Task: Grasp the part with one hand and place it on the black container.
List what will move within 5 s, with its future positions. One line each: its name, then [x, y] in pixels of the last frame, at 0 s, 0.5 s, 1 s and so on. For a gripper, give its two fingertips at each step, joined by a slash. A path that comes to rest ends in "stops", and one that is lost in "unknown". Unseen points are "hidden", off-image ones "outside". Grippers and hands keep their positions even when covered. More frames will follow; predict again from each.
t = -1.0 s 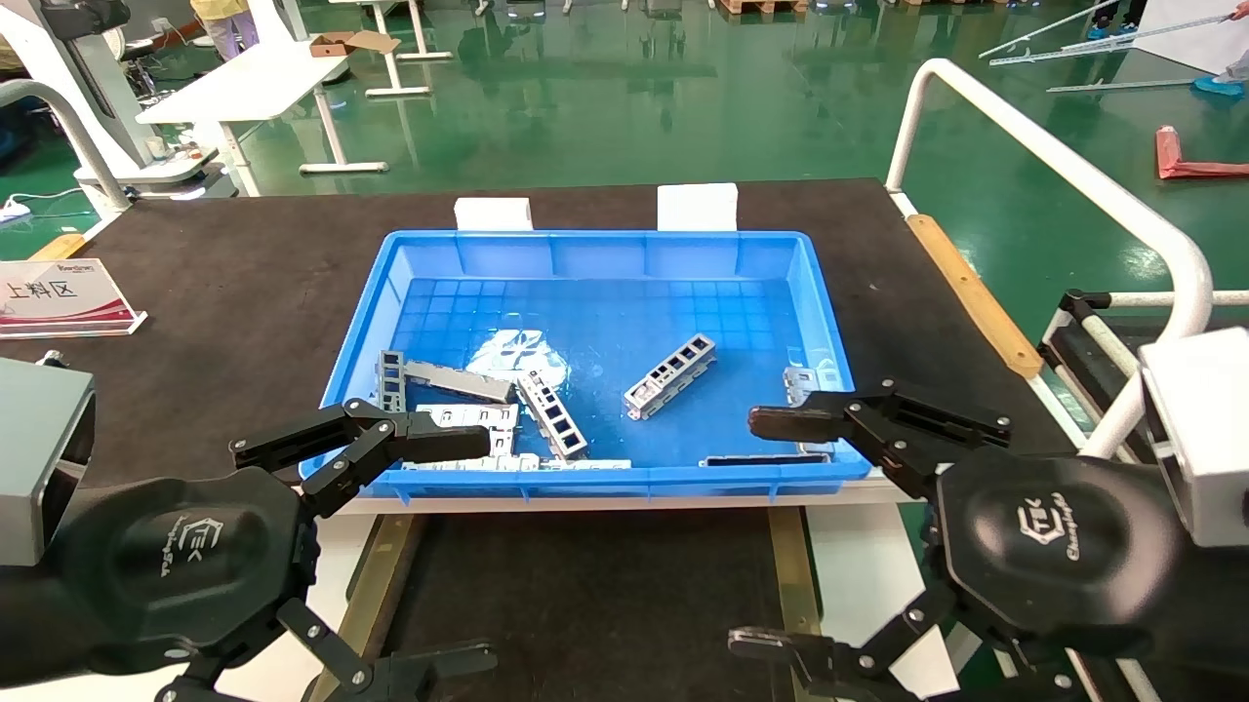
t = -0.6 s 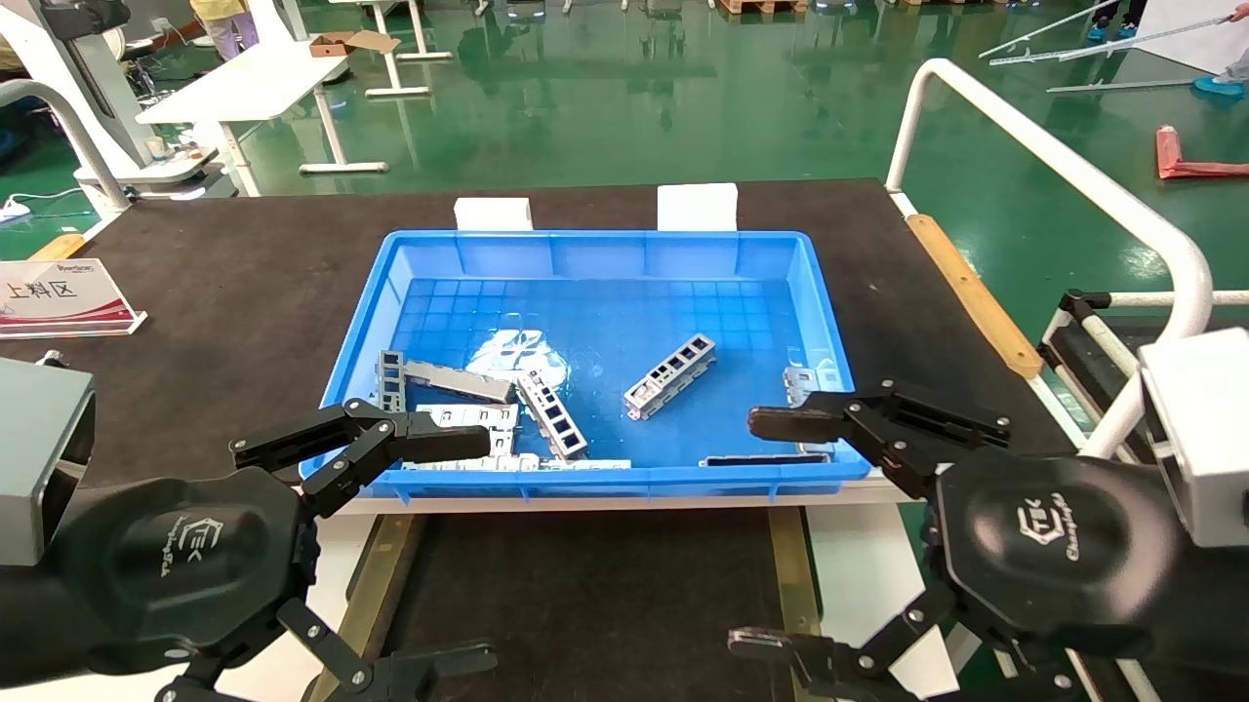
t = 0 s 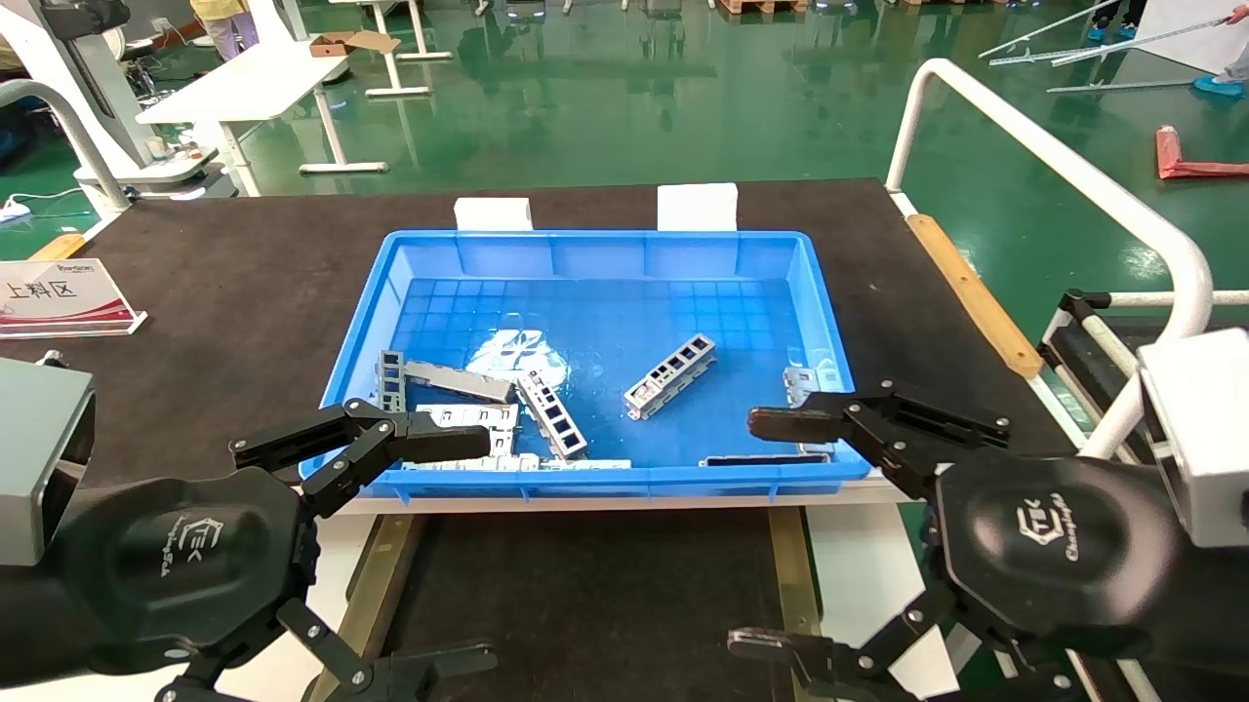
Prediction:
grey metal slotted part: [669, 376] [669, 376] [669, 376] [669, 376] [669, 376] [669, 376] [669, 376] [669, 376] [669, 376] [661, 354] [646, 316]
robot's left gripper: [429, 625]/[434, 444] [434, 624]/[438, 444] [512, 553]/[499, 404] [610, 409]/[575, 312] [668, 344]/[625, 275] [680, 349]/[633, 293] [677, 379]/[630, 326] [664, 387]/[616, 338] [655, 389]/[614, 349] [645, 380]/[622, 358] [631, 338]/[620, 328]
robot's right gripper: [773, 625]/[783, 454] [773, 625]/[783, 454] [773, 625]/[783, 454] [773, 625]/[783, 454] [773, 625]/[783, 454] [773, 625]/[783, 454] [773, 625]/[783, 454] [773, 624]/[782, 454] [763, 608]/[772, 464] [748, 569]/[754, 491] [744, 539]/[746, 517]

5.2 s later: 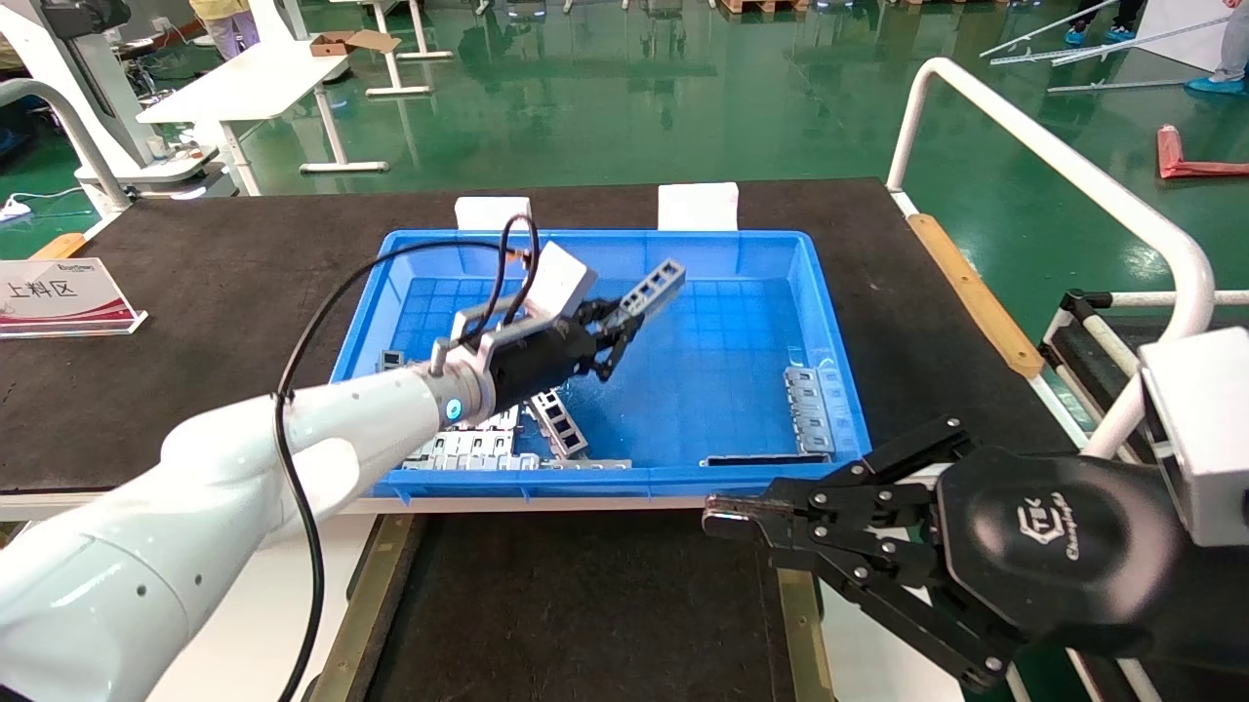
grey metal slotted part: [640, 300] [720, 325] [721, 482] [667, 566] [620, 570] [598, 564] [594, 562] [598, 568] stops
robot's left gripper: [630, 309]/[619, 300] [686, 309]/[677, 295] [667, 465]/[660, 448] [618, 596]/[609, 582] [588, 582]/[577, 577] [579, 567]/[568, 567] [577, 565]/[565, 568] [579, 573]/[568, 575] [583, 569]/[566, 572] [593, 573]/[557, 566] [555, 617]/[503, 584]
robot's right gripper: [744, 534]/[745, 522] [744, 532]/[745, 524] [744, 532]/[745, 524] [744, 532]/[745, 524] [744, 532]/[745, 524] [744, 532]/[745, 524] [744, 532]/[745, 524] [744, 532]/[745, 524] [744, 541]/[746, 515] [749, 575]/[756, 487] [764, 611]/[774, 462]

